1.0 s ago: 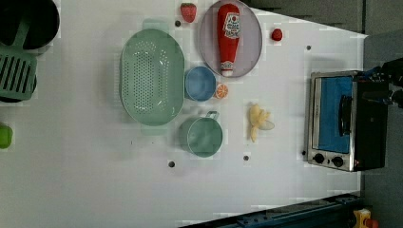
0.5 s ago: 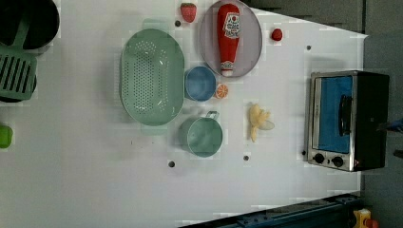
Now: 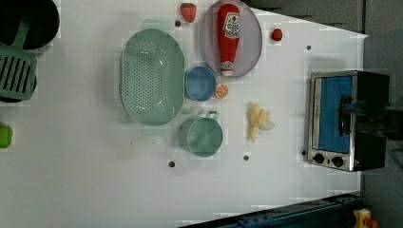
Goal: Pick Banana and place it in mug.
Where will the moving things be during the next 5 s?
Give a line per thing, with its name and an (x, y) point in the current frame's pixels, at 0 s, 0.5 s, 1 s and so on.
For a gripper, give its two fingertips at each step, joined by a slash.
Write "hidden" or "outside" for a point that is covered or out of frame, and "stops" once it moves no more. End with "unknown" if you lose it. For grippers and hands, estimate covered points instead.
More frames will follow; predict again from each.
peeled yellow toy banana: (259, 120) (259, 120) (259, 120) (264, 119) (271, 118) (311, 115) (321, 119) (278, 128) (232, 137) (218, 138) (199, 134)
black robot gripper: (356, 127)/(343, 108) (311, 128)/(305, 116) (265, 129)/(268, 124) (253, 127)/(258, 125) (262, 123)/(267, 121) (301, 121)/(306, 119) (310, 125)/(315, 123) (267, 134)/(272, 131) (221, 142)/(226, 140) (207, 143)/(212, 141) (200, 136)/(205, 134)

